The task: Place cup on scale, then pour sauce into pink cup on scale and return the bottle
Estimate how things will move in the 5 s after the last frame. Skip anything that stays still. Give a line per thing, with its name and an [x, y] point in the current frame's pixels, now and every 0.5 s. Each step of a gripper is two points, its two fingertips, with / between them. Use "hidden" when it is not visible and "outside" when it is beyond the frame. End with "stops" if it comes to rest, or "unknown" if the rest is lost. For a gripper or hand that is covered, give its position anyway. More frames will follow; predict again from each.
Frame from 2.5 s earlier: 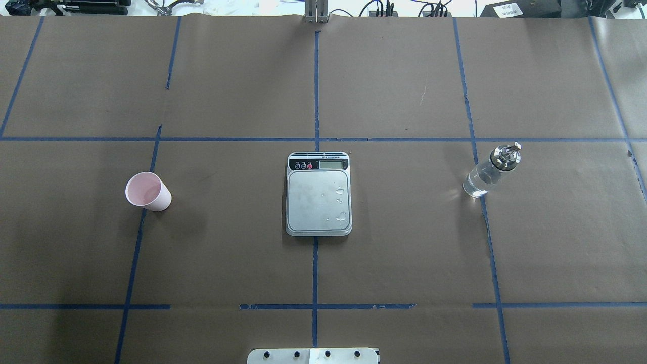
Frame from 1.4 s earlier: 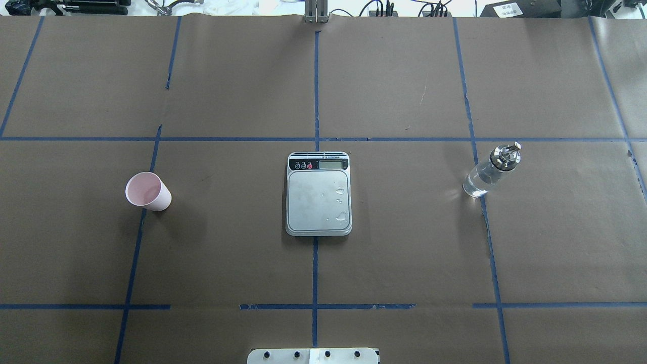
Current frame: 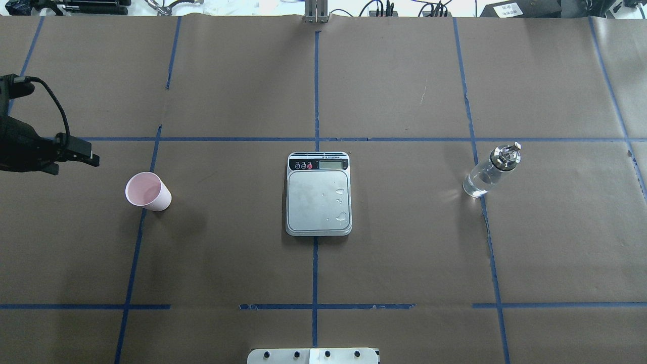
pink cup: [149, 192] [149, 192] [149, 192] [149, 192] [149, 192] [151, 191] [154, 187] [203, 160] [271, 137] [312, 160] [316, 173]
robot's left gripper: [60, 169]/[98, 162] [99, 191]/[136, 181] [106, 188]/[142, 179] [109, 190]/[143, 181] [115, 195]/[147, 188] [125, 196]/[146, 191] [134, 193]/[135, 193] [181, 164]/[183, 164] [253, 140]/[254, 140] [295, 166]/[296, 166] [299, 179]/[300, 178]

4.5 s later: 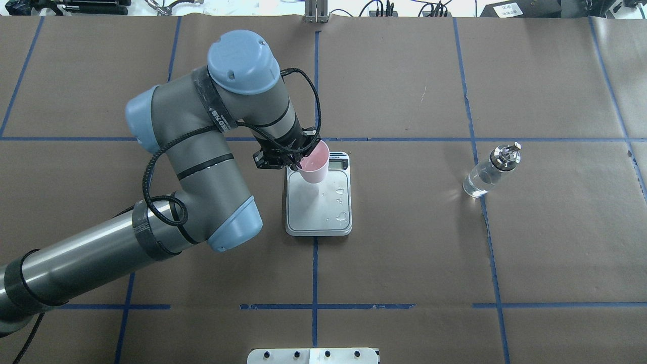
pink cup: [313, 161] [316, 174] [319, 184] stops
robot's left gripper: [296, 167]/[297, 167] [299, 179]/[300, 179] [303, 190]/[304, 190] [296, 194]/[303, 192] [266, 201]/[307, 187] [219, 170]/[266, 160] [166, 142]/[213, 138] [121, 130]/[169, 131] [113, 130]/[161, 131] [92, 133]/[139, 139] [53, 129]/[100, 142]
robot's right gripper: outside outside outside outside outside outside [624, 157]/outside [582, 183]/[628, 183] [527, 204]/[573, 202] [500, 207]/[542, 206] [503, 202]/[544, 198]

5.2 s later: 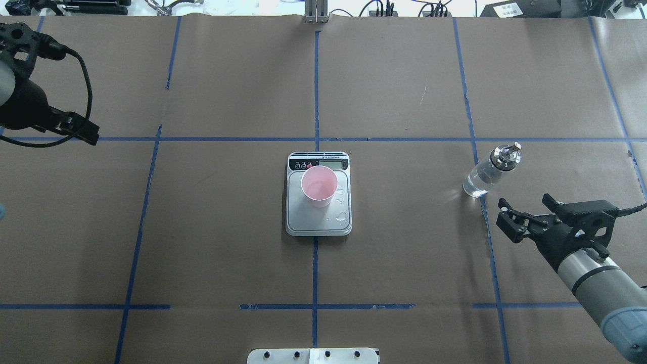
clear glass bottle with metal spout: [490, 172] [490, 172] [490, 172] [490, 172] [490, 172] [490, 171] [486, 165] [483, 158] [478, 151] [461, 133] [443, 114]
robot's left gripper: [46, 126]/[92, 140] [9, 118]/[56, 134] [4, 118]/[51, 133] [3, 117]/[50, 132] [3, 117]/[50, 132] [4, 117]/[51, 132] [4, 116]/[51, 132] [4, 116]/[51, 131] [3, 115]/[50, 130] [1, 114]/[48, 129] outside/[44, 129]
robot's right gripper: [501, 200]/[541, 196] [490, 200]/[530, 195] [480, 197]/[520, 191] [480, 187]/[520, 181] [467, 176]/[507, 171] [471, 172]/[511, 167] [472, 171]/[511, 166] [469, 169]/[505, 164] [460, 147]/[488, 143] [449, 130]/[478, 124] [426, 116]/[457, 108]

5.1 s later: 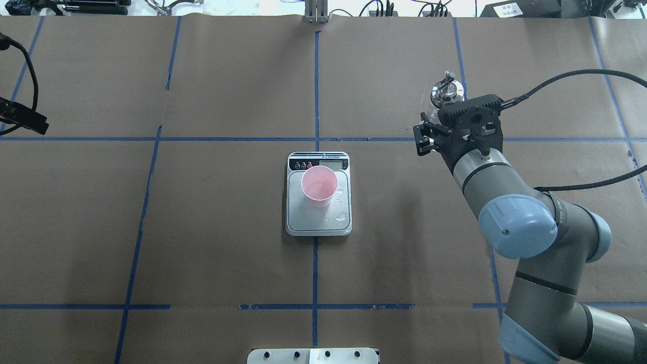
clear glass bottle with metal spout: [441, 112] [424, 111] [413, 117] [406, 128] [401, 139] [401, 143] [401, 144] [396, 143] stops
robot's left gripper: outside/[42, 128] outside outside outside outside stops
robot's right gripper: [424, 116]/[456, 107] [413, 113]/[441, 97] [401, 121]/[426, 103] [398, 126]/[417, 108] [393, 141]/[408, 124] [396, 143]/[406, 126] [398, 144]/[403, 128] [391, 143]/[393, 126] stops

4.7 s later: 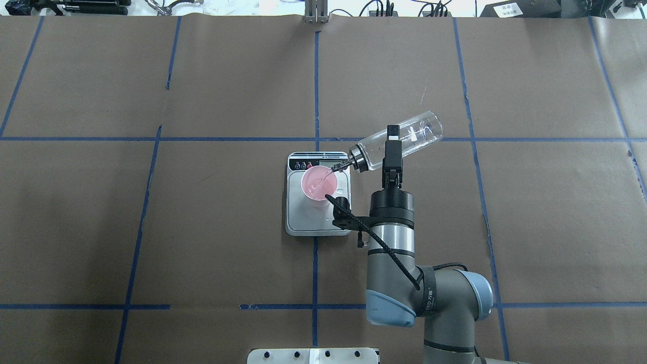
clear glass bottle with metal spout: [393, 142] [393, 142] [392, 143] [391, 145] [389, 148] [389, 155] [397, 161] [436, 160] [472, 153] [485, 155] [494, 158]
robot's right gripper: [392, 142]/[393, 126] [392, 142]/[394, 126] [391, 143]/[394, 127] [390, 144]/[395, 128] [383, 147]/[394, 131] [376, 153]/[397, 137] [381, 160]/[409, 148] [425, 157]/[455, 153] [452, 151]/[481, 153] [469, 148]/[497, 151] [478, 149]/[506, 152]

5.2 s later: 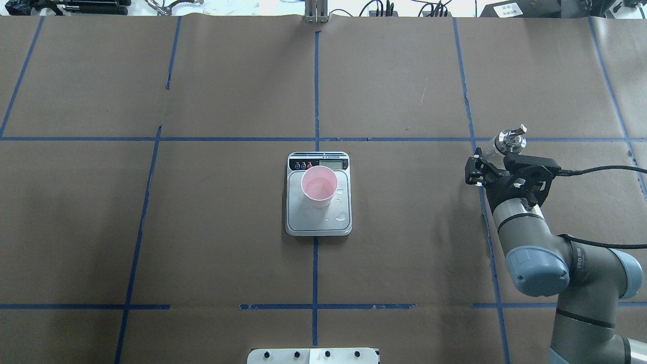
robot's right gripper: [478, 150]/[507, 154] [480, 154]/[508, 157] [479, 156]/[507, 160] [479, 158]/[506, 161] [478, 158]/[506, 161] [475, 159]/[510, 163] [474, 160]/[513, 164] [478, 173]/[518, 177] [491, 187]/[535, 189] [517, 182]/[572, 182] [556, 150]/[615, 140]

